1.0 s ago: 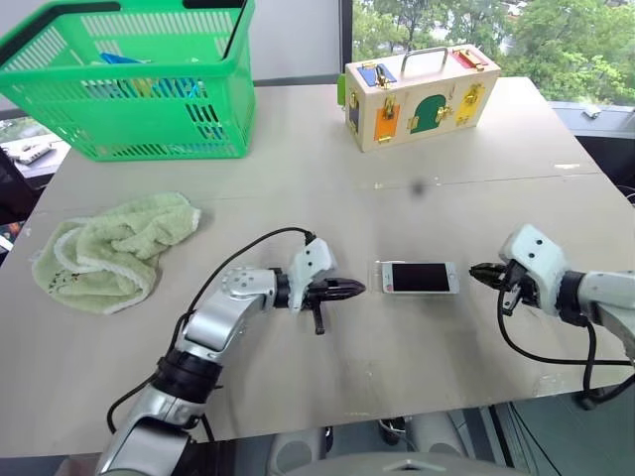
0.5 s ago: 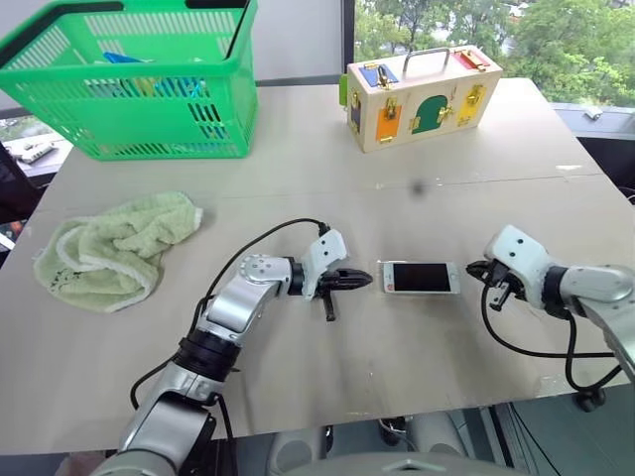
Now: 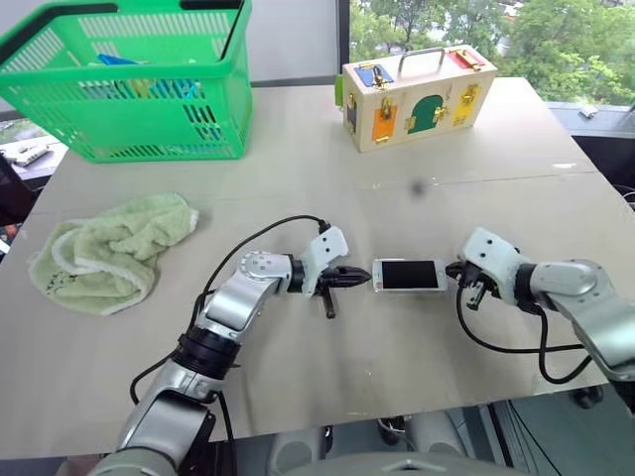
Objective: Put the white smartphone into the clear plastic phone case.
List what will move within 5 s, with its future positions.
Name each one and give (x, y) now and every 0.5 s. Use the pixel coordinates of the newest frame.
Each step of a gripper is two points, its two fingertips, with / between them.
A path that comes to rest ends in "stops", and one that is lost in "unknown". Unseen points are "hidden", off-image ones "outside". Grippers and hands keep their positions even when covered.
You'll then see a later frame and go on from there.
white smartphone: (410, 275) (392, 273) (372, 273) (378, 273) (379, 273) (380, 274) (381, 277) stops
clear plastic phone case: (410, 276) (392, 274) (372, 274) (378, 274) (379, 274) (380, 275) (381, 278) stops
left gripper: (372, 277)/(371, 275) (354, 276)/(353, 274) (335, 278)/(334, 276) (329, 262)/(328, 259) (355, 273)/(354, 270) (368, 279)/(367, 276) (368, 282)/(367, 279) (370, 283)/(369, 280) (370, 283)/(369, 280) (368, 278)/(367, 275) (359, 248)/(337, 234)
right gripper: (444, 271)/(446, 268) (426, 267)/(427, 265) (407, 262)/(408, 260) (423, 253)/(425, 250) (405, 260)/(406, 257) (394, 264)/(395, 261) (398, 266)/(399, 263) (410, 275)/(411, 272) (407, 282)/(408, 279) (406, 277)/(407, 274) (420, 260)/(438, 238)

